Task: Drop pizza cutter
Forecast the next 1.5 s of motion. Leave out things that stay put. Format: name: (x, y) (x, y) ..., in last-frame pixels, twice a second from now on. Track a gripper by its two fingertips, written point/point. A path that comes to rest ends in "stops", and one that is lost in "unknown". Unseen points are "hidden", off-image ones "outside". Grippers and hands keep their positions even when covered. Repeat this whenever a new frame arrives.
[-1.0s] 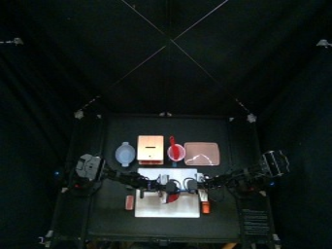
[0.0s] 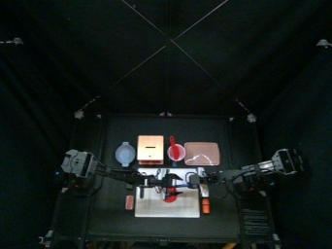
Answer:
pizza cutter with red wheel and blue handle: (180, 186) (188, 181) (196, 182) (194, 184)
left gripper: (183, 180)/(183, 192) (177, 179)/(176, 191) (172, 178)/(171, 191) (170, 178)/(168, 190)
right gripper: (187, 187)/(187, 184) (195, 186)/(197, 182) (198, 188)/(202, 186) (193, 190)/(197, 191)

